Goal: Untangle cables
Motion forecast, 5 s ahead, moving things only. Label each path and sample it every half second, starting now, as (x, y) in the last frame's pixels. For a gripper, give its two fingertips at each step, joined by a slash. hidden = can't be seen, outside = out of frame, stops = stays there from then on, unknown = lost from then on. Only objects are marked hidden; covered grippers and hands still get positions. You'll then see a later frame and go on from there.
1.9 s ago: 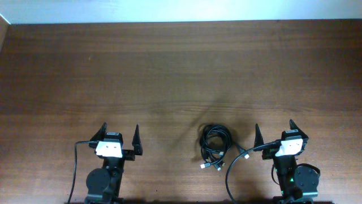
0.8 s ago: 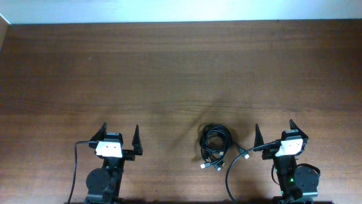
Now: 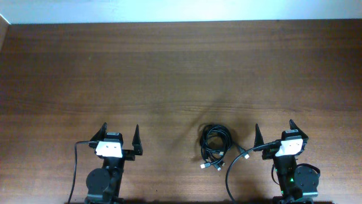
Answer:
robot's left gripper: (107, 124)/(137, 125) (109, 126)/(139, 130) (113, 118)/(143, 124) (124, 114)/(151, 122) (125, 117)/(151, 125) (125, 117)/(151, 126) (125, 121)/(152, 129) (135, 124)/(158, 135) (147, 127)/(167, 138) (137, 127)/(160, 136) (137, 124)/(160, 133)
robot's right gripper: (257, 125)/(288, 121) (257, 125)/(288, 121) (257, 125)/(288, 121) (257, 125)/(288, 121) (257, 125)/(288, 121) (257, 125)/(288, 121) (257, 125)/(288, 121) (257, 125)/(288, 121) (260, 125)/(291, 121) (268, 126)/(300, 124) (247, 117)/(273, 116)

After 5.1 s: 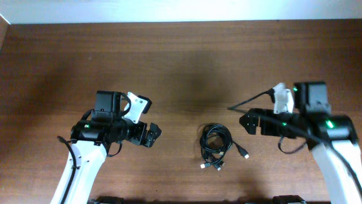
black cable bundle: (217, 146) (217, 146) (217, 146) (222, 144) (205, 119) (197, 109) (197, 102) (195, 99) (195, 98) (200, 109) (206, 121)
robot's left gripper: (137, 124)/(160, 133) (137, 121)/(160, 130) (137, 121)/(160, 130) (137, 118)/(160, 128) (152, 113)/(171, 124) (165, 102)/(180, 113) (170, 98)/(187, 101) (176, 103)/(182, 102) (183, 100)/(183, 100) (184, 106)/(184, 106) (191, 120)/(191, 120)
robot's right gripper: (241, 120)/(266, 122) (219, 135)/(239, 133) (220, 139)/(238, 135) (229, 140)/(230, 140) (212, 113)/(212, 113) (203, 99)/(203, 99) (200, 90)/(201, 90) (199, 87)/(200, 87) (200, 89)/(200, 88) (206, 89)/(216, 78) (220, 114)/(224, 102)

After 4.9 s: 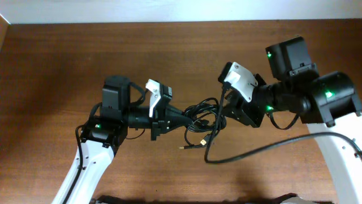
black cable bundle: (205, 120) (209, 126) (209, 120) (207, 107) (204, 97) (206, 88) (205, 98) (205, 112) (207, 113) (206, 107) (209, 106)
robot's left gripper: (190, 118)/(190, 118) (199, 123)/(199, 123) (195, 116)/(196, 116) (189, 109)/(189, 109) (187, 106)/(187, 106) (190, 96)/(190, 96) (190, 89)/(190, 89) (197, 102)/(198, 102) (198, 98)/(198, 99) (188, 93)/(188, 93) (190, 99)/(190, 100)
robot's right gripper: (220, 112)/(225, 100) (215, 120)/(216, 114) (215, 105)/(215, 105) (218, 90)/(219, 89) (218, 72)/(218, 72) (224, 58)/(224, 58) (238, 77)/(251, 76) (228, 123)/(235, 106) (230, 115)/(231, 114) (229, 101)/(229, 101) (227, 85)/(228, 85)

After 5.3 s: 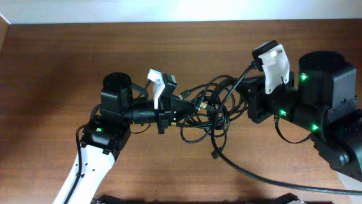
black cable bundle: (213, 109) (214, 118) (215, 124) (219, 120) (226, 107) (230, 103) (221, 98) (222, 109) (224, 121) (225, 121) (223, 119)
robot's left gripper: (197, 108)/(197, 108) (198, 108)/(198, 108) (204, 119)/(204, 119) (205, 107)/(205, 107) (204, 106)/(204, 106) (203, 105)/(203, 105) (201, 96)/(201, 96) (205, 112)/(205, 112) (207, 117)/(207, 117) (207, 121)/(207, 121) (206, 108)/(206, 108)
robot's right gripper: (238, 83)/(238, 83) (250, 103)/(267, 93) (230, 138)/(238, 109) (229, 120)/(230, 119) (253, 94)/(253, 93) (261, 91)/(261, 91) (276, 88)/(285, 88) (253, 99)/(265, 88) (249, 118)/(260, 103) (248, 111)/(260, 97) (242, 133)/(250, 116)

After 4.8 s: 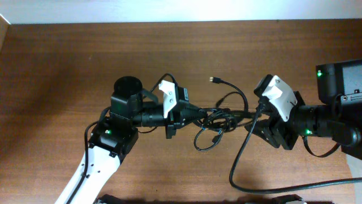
black cable bundle: (224, 117) (222, 121) (226, 125) (229, 126) (228, 123) (226, 124) (225, 125) (220, 119) (222, 117) (220, 112) (203, 92)
robot's left gripper: (206, 113)/(206, 113) (205, 117)/(205, 117) (207, 125)/(207, 125) (208, 116)/(208, 116) (208, 116)/(208, 116) (208, 118)/(208, 118) (208, 115)/(208, 115) (207, 115)/(207, 115) (205, 106)/(205, 106) (205, 106)/(205, 106) (183, 86)/(183, 86)
robot's right gripper: (247, 127)/(256, 111) (241, 121)/(249, 103) (242, 132)/(249, 116) (243, 134)/(247, 125) (238, 134)/(243, 118) (234, 136)/(238, 119) (237, 139)/(240, 131) (235, 126)/(235, 126) (254, 100)/(254, 100) (252, 93)/(285, 82) (247, 90)/(280, 75)

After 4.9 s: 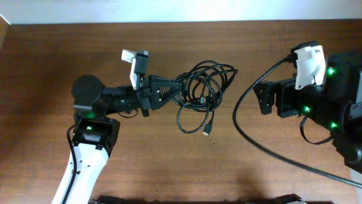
black cable bundle: (203, 91) (204, 97) (205, 99) (207, 97) (206, 96) (204, 93) (199, 74) (204, 65) (212, 69) (220, 80) (227, 117)
robot's left gripper: (183, 85)/(183, 85) (184, 90)/(184, 90) (186, 93)/(186, 93) (186, 93)/(186, 93) (186, 92)/(186, 92) (186, 91)/(186, 91) (181, 73)/(181, 73) (189, 67)/(189, 67) (203, 82)/(203, 82) (204, 83)/(204, 83) (202, 125)/(202, 125)
robot's right gripper: (254, 87)/(290, 77) (239, 96)/(255, 75) (238, 90)/(243, 81) (238, 87)/(238, 87) (277, 67)/(278, 67) (244, 99)/(271, 82) (226, 115)/(246, 95) (201, 101)/(222, 83) (223, 76)/(255, 68) (232, 83)/(262, 67) (263, 75)/(300, 73)

